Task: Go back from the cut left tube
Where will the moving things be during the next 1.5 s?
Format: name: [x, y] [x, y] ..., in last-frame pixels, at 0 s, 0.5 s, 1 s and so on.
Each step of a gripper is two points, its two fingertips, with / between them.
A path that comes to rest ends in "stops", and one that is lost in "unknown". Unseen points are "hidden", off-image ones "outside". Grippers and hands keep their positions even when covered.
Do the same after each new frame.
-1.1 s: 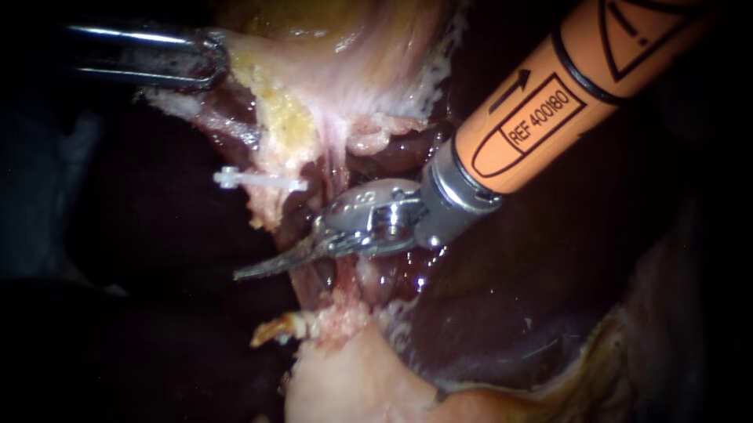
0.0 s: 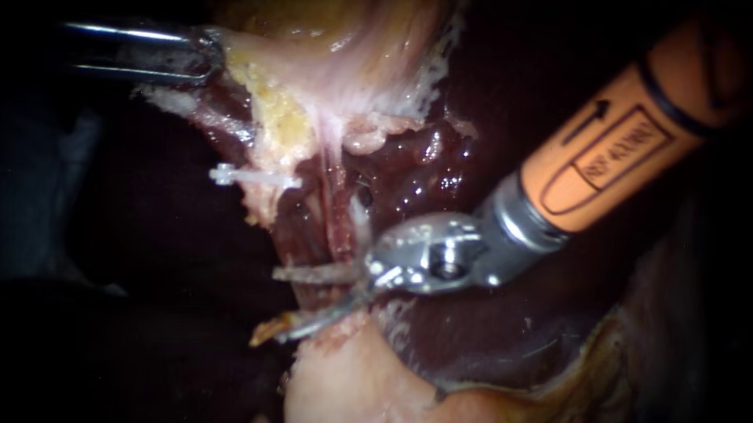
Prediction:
yellowish gallbladder with clipped duct: [326, 71] [325, 71] [333, 73] [341, 75]
left gripper: [221, 39]/[214, 78] [220, 38]/[213, 76] [234, 45]/[226, 82] [247, 52]/[239, 88]
right gripper: [273, 274]/[278, 341] [429, 249]/[441, 322] [453, 230]/[461, 303] [476, 211]/[480, 283]

